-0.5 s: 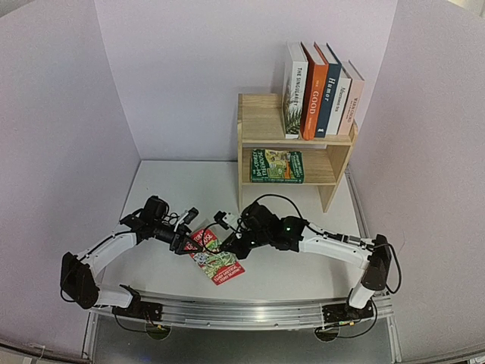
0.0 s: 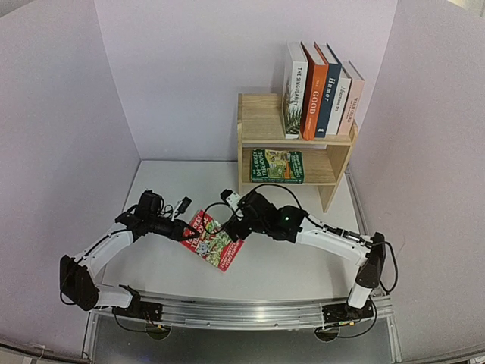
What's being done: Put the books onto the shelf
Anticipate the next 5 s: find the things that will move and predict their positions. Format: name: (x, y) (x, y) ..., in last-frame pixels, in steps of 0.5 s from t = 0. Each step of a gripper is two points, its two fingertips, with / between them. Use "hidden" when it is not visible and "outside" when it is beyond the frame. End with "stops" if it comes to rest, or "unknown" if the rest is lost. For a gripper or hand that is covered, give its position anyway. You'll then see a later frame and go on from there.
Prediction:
red paperback book: (212, 240) (218, 228) (224, 216) (230, 205) (257, 183) (270, 171) (279, 162) stops
left gripper: (200, 234)/(199, 237) (194, 222)/(193, 225) (188, 210)/(187, 213) (182, 198)/(181, 201) (177, 197)/(177, 200) (176, 198)/(176, 201) (176, 200)/(176, 203) (176, 202)/(176, 206) stops
right gripper: (221, 228)/(225, 234) (224, 223)/(227, 228) (228, 217)/(229, 222) (231, 212)/(231, 216) (256, 189)/(256, 194) (268, 175)/(268, 181) (276, 165)/(276, 171) stops

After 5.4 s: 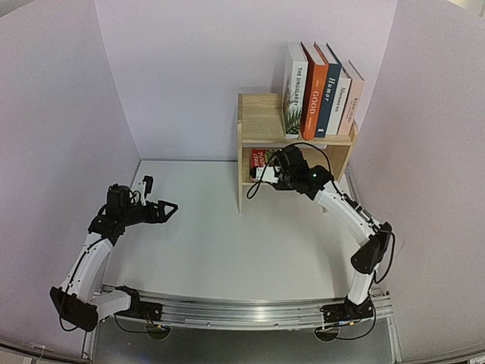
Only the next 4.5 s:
left gripper: (178, 205)/(178, 209) (178, 206)/(178, 209) (178, 207)/(178, 210) (178, 207)/(178, 210) (178, 207)/(178, 210) (178, 207)/(178, 210) (178, 207)/(178, 210) (173, 211)/(173, 214) (153, 221)/(153, 224) (133, 226)/(134, 227)
right gripper: (278, 167)/(278, 173) (277, 166)/(277, 176) (279, 168)/(279, 176) (280, 170)/(280, 176) (280, 169)/(280, 175) (280, 169)/(280, 175) (281, 171)/(281, 176) (288, 189)/(288, 194) (320, 224)/(320, 226) (343, 224)/(343, 224)

